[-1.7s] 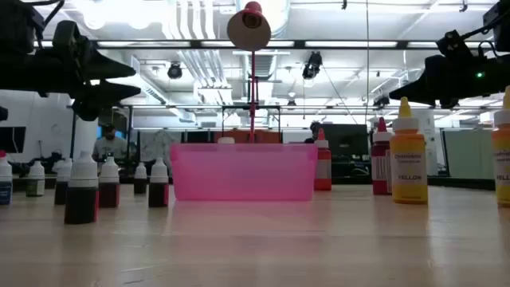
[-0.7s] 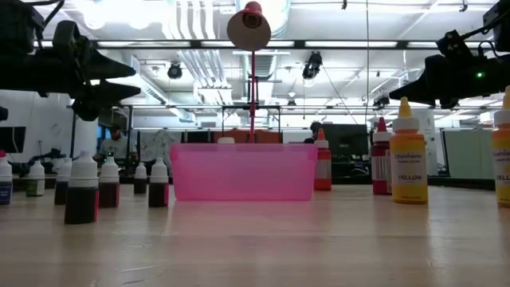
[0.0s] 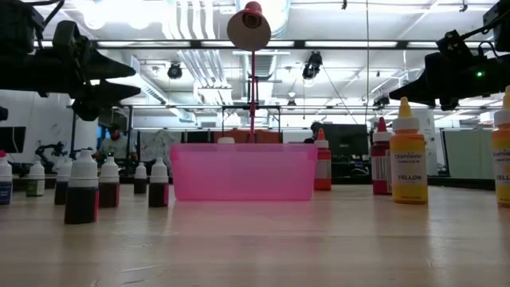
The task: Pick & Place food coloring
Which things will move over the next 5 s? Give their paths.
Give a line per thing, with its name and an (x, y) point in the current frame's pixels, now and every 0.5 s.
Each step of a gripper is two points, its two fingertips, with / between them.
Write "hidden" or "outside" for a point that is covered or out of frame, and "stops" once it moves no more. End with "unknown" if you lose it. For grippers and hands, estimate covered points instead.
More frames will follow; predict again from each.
robot's right gripper: (389, 96)/(389, 96) (389, 96)/(389, 96) (386, 98)/(388, 102) (382, 106)/(390, 114) (377, 80)/(386, 91) (354, 39)/(363, 49) (340, 31)/(350, 42) (324, 55)/(334, 62) (319, 89)/(326, 95) (317, 115)/(324, 119) (319, 137)/(324, 140)

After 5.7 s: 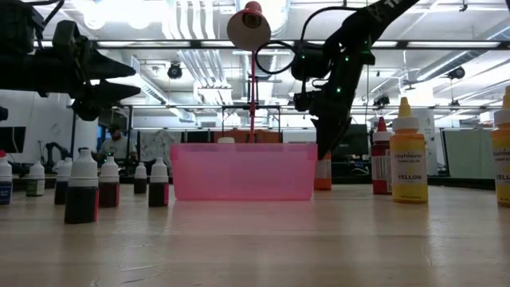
orange food coloring bottle: (322, 162) (322, 162) (321, 162) (315, 161) (312, 161) (312, 161) (312, 161) (312, 160) (312, 156) (317, 126) (316, 89)
robot's right gripper: (318, 160)/(322, 160) (318, 161)/(323, 160) (320, 164)/(323, 164) (316, 162)/(318, 162) (314, 163)/(316, 163) (313, 163)/(316, 163) (310, 165)/(315, 165) (307, 164)/(311, 164) (308, 163)/(311, 164) (314, 126)/(316, 128) (315, 85)/(315, 88)

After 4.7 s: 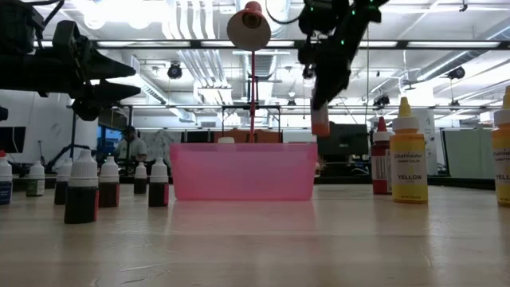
orange food coloring bottle: (320, 107) (314, 77) (289, 82) (270, 100) (272, 123) (274, 141) (275, 154) (276, 161) stops
robot's right gripper: (315, 109)/(316, 111) (311, 80)/(310, 83) (287, 86)/(285, 89) (268, 105)/(267, 107) (271, 129)/(270, 130) (271, 147)/(271, 148) (274, 159)/(275, 159) (273, 161)/(274, 161) (273, 151)/(275, 151) (285, 113)/(287, 115) (299, 80)/(305, 87)

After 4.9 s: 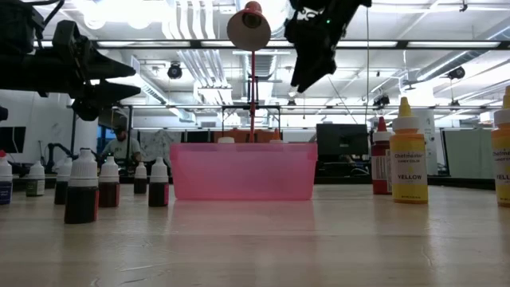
red food coloring bottle: (383, 159) (383, 159) (383, 159) (383, 159) (383, 159) (383, 159) (383, 159) (383, 159) (376, 123) (365, 72) (339, 56)
robot's right gripper: (293, 86)/(299, 92) (344, 58)/(342, 71) (384, 85)/(373, 96) (388, 115)/(375, 122) (386, 145)/(371, 147) (383, 159)/(368, 160) (383, 161)/(373, 161) (380, 160)/(375, 160) (369, 124)/(364, 125) (363, 71)/(358, 76) (336, 58)/(332, 62)

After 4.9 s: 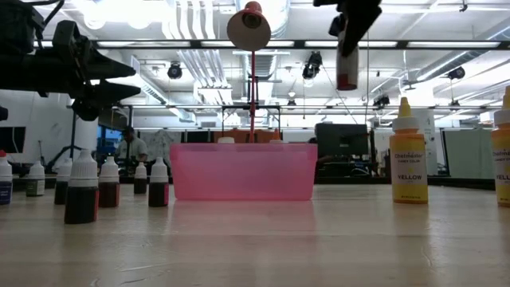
red food coloring bottle: (347, 55) (308, 61) (283, 86) (278, 106) (277, 127) (277, 155) (277, 159) stops
robot's right gripper: (343, 58)/(339, 63) (304, 64)/(300, 68) (280, 92)/(277, 94) (276, 110)/(273, 113) (274, 130)/(272, 131) (275, 150)/(273, 150) (275, 157)/(273, 156) (274, 159)/(273, 158) (275, 157)/(273, 156) (275, 129)/(274, 129) (291, 76)/(289, 83)

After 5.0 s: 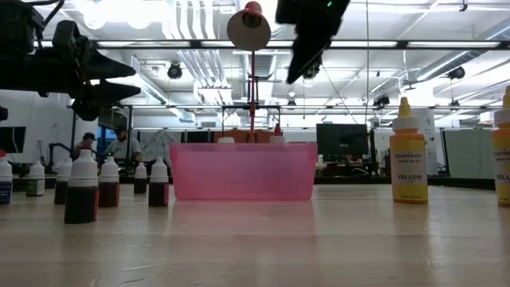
yellow food coloring bottle: (408, 156) (408, 156) (408, 156) (408, 156) (408, 156) (408, 156) (408, 156) (394, 124) (380, 91) (359, 59) (304, 46)
robot's right gripper: (291, 76)/(289, 83) (359, 38)/(354, 59) (371, 39)/(377, 59) (393, 80)/(399, 95) (412, 113)/(410, 130) (416, 148)/(411, 157) (411, 151)/(407, 157) (409, 153)/(407, 155) (409, 125)/(404, 127) (360, 52)/(357, 59) (304, 48)/(303, 53)

